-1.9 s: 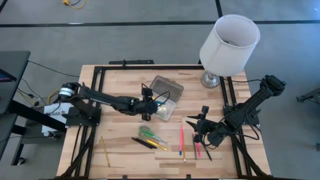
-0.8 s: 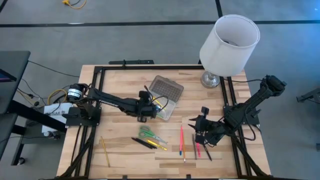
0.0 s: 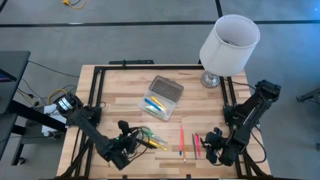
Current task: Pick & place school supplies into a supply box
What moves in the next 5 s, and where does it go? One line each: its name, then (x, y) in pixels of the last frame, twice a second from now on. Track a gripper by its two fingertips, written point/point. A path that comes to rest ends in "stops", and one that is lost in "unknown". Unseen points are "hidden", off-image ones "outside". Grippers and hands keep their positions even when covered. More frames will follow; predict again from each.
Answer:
black pen: (206, 150) (206, 150) (206, 150) (206, 148) (205, 146) (205, 142) (203, 134) (193, 123) (182, 115) (172, 108) (162, 100)
robot's right gripper: (203, 146)/(204, 143) (205, 150)/(206, 147) (205, 147)/(206, 144) (206, 141)/(207, 139) (206, 139)/(206, 138) (206, 134)/(206, 134) (203, 130)/(204, 130) (193, 121)/(194, 120) (170, 110)/(170, 110) (163, 101)/(163, 100) (159, 101)/(160, 100)

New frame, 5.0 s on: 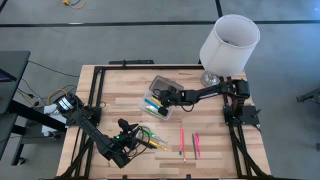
yellow wooden pencil: (106, 152) (106, 152) (106, 152) (106, 152) (106, 152) hidden hidden hidden hidden (126, 132) (128, 133)
robot's left gripper: (138, 124)/(139, 127) (139, 122)/(140, 125) (138, 123)/(139, 127) (128, 135)/(129, 138) (109, 147)/(111, 150) (100, 153)/(103, 156) (102, 154)/(104, 157) (106, 153)/(107, 157) (114, 146)/(114, 149) (116, 141)/(116, 145) (122, 129)/(122, 132)
robot's right gripper: (159, 101)/(160, 100) (159, 101)/(159, 99) (158, 107)/(158, 104) (168, 119)/(168, 115) (175, 124)/(177, 120) stops

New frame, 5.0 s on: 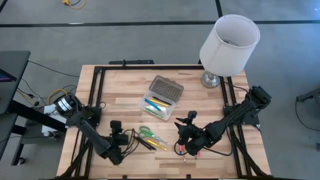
robot's left gripper: (122, 129)/(122, 132) (126, 128)/(126, 132) (129, 129)/(128, 132) (127, 131)/(127, 134) (127, 133)/(127, 137) (125, 138)/(125, 142) (126, 140)/(125, 144) (126, 139)/(126, 143) stops

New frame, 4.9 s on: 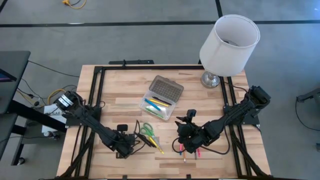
robot's left gripper: (126, 141)/(126, 141) (127, 141)/(127, 142) (134, 133)/(134, 133) (149, 111)/(149, 112) (154, 102)/(154, 102) (155, 100)/(155, 101) (154, 102)/(154, 104) (148, 117)/(148, 120) (148, 124)/(148, 126) stops
robot's right gripper: (176, 121)/(177, 117) (176, 121)/(177, 117) (176, 121)/(177, 117) (176, 121)/(177, 117) (178, 120)/(178, 116) (178, 120)/(179, 116) (178, 121)/(179, 117) (186, 133)/(187, 129) (194, 143)/(196, 139) (197, 147)/(200, 144) (198, 148)/(200, 145)

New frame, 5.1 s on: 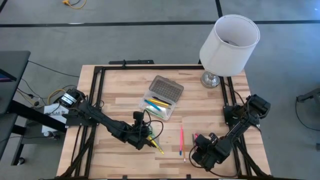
pink pen: (198, 145) hidden hidden hidden hidden hidden hidden hidden hidden (194, 140) (187, 129)
robot's left gripper: (147, 123)/(147, 125) (147, 123)/(147, 125) (147, 123)/(147, 125) (147, 123)/(147, 125) (147, 123)/(147, 125) (147, 123)/(147, 125) (147, 123)/(147, 125) (147, 123)/(147, 125) (147, 123)/(147, 125) (147, 117)/(147, 119) (143, 114)/(144, 116)
robot's right gripper: (198, 148)/(200, 145) (198, 145)/(200, 142) (200, 142)/(203, 139) (201, 142)/(202, 139) (201, 142)/(202, 140) (201, 142)/(202, 141) (201, 142)/(201, 141) (200, 141)/(201, 140) (199, 141)/(200, 140) (197, 137)/(197, 137) (187, 127)/(187, 126)

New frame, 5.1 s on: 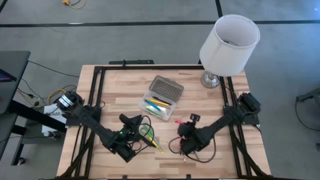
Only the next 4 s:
pink pen: (186, 127) (166, 111) (163, 101) (162, 100) (162, 101) (162, 102) (158, 104) (155, 109) (155, 110)
robot's left gripper: (142, 115)/(143, 117) (137, 120)/(138, 121) stops
robot's right gripper: (184, 124)/(184, 123) (163, 110)/(163, 109) (160, 99)/(161, 98) (160, 100)/(160, 99) (160, 101)/(160, 100) (159, 102)/(160, 101) (159, 103)/(160, 101) (164, 111)/(164, 108) (171, 119)/(172, 117)

